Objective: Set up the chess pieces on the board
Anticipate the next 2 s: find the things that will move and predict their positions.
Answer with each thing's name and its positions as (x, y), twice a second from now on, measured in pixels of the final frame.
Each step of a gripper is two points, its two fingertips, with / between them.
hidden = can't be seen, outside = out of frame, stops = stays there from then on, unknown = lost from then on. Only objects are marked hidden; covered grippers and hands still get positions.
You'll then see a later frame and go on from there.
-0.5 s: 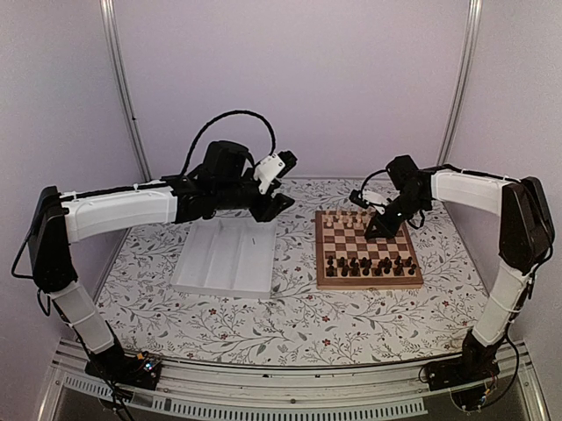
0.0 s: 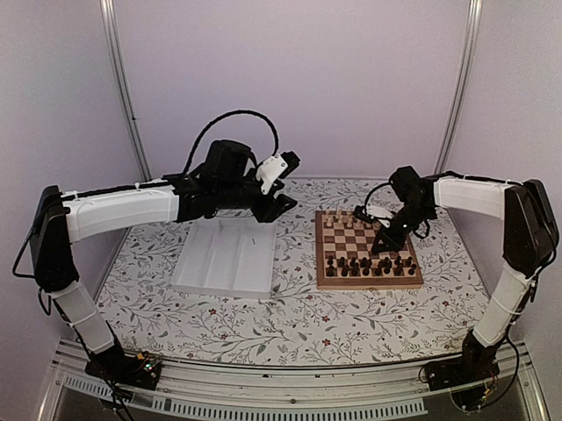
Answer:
robot's left gripper: (283, 188)/(296, 204) (285, 190)/(297, 207) (285, 191)/(298, 208) (284, 193)/(297, 211) (249, 162)/(274, 181)
robot's right gripper: (374, 250)/(375, 248) (374, 256)/(376, 254) (375, 260)/(376, 257) (374, 257)/(377, 252) (408, 192)/(418, 183)

